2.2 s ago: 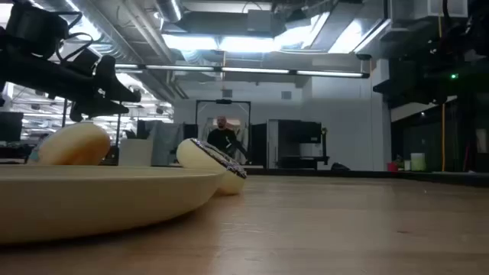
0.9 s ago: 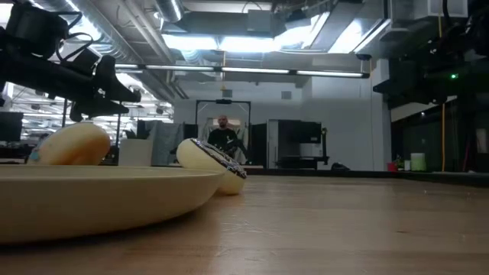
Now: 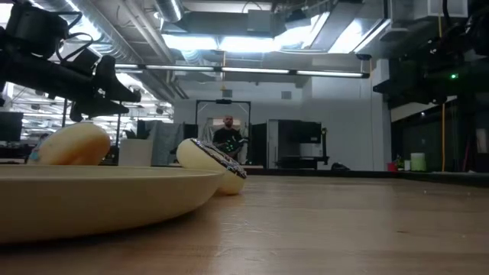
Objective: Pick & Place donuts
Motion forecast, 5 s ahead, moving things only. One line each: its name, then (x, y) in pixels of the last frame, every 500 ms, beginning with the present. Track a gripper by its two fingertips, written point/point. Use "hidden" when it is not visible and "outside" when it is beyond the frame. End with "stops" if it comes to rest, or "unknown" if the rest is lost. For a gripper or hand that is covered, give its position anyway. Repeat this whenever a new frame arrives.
left gripper: (140, 99)/(128, 111) (140, 99)/(128, 111) (140, 99)/(128, 111) (140, 99)/(128, 111) (140, 93)/(129, 105) (137, 55)/(126, 67) (139, 21)/(129, 32) (156, 13)/(147, 21) (179, 18)/(172, 21) (209, 32)/(201, 38) (216, 60)/(209, 64)

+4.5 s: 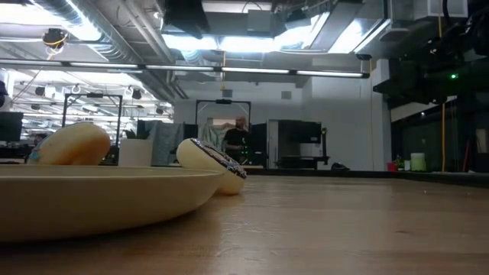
left gripper: (209, 32)/(201, 38) (216, 60)/(209, 64) (222, 88)/(217, 89) (227, 115)/(223, 114) (223, 140)/(219, 137) (219, 161)/(216, 157) (219, 167)/(216, 162) (218, 173)/(216, 167) stops

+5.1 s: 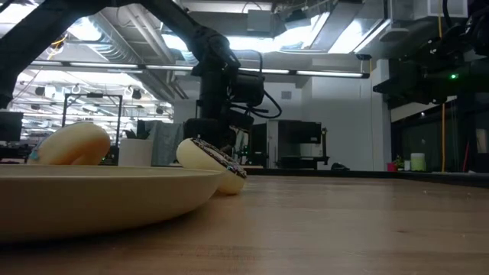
white donut with blue icing: hidden hidden (215, 144) (208, 103) (202, 71) hidden hidden hidden hidden hidden hidden
left gripper: (214, 173)/(215, 168) (212, 157)/(214, 153) (209, 142)/(213, 138) (202, 101)/(206, 98) (196, 68)/(200, 65) outside outside outside outside outside outside

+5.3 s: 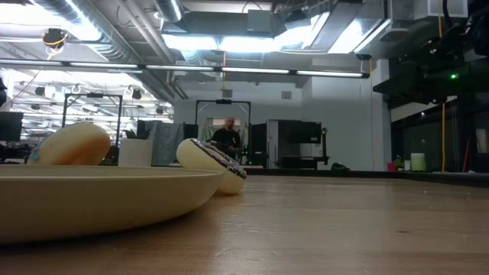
white donut with blue icing: hidden hidden hidden hidden hidden hidden hidden (85, 18) (52, 33) (34, 82) (8, 152)
left gripper: outside outside outside outside outside outside outside (115, 11)/(81, 2) (89, 31)/(55, 15) (73, 76)/(52, 67) (27, 149)/(5, 141)

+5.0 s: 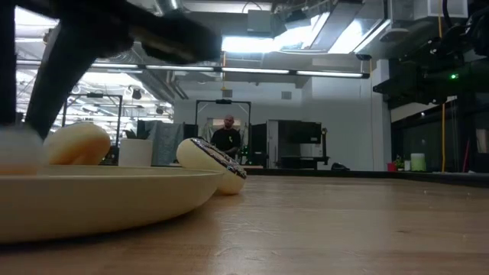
white donut with blue icing: (8, 152) (5, 176) (6, 187) stops
left gripper: (27, 149)/(5, 141) (30, 171)/(1, 164) (65, 168)/(0, 163) (92, 114)/(22, 108) (152, 37)/(112, 18) (151, 32)/(122, 18) (149, 27)/(131, 18) (147, 24)/(130, 20) (145, 21)/(129, 21) (144, 18)/(128, 23) (136, 20)/(120, 24)

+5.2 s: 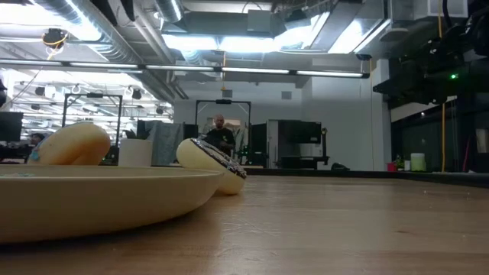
left gripper: (133, 21)/(116, 24) (132, 36)/(117, 40) (129, 50)/(115, 53) (110, 67)/(103, 68) (92, 84)/(92, 83) (76, 103)/(81, 99) (64, 123)/(70, 118) (52, 143)/(60, 138) (44, 152)/(53, 147) (37, 159)/(50, 154) (32, 165)/(47, 159)

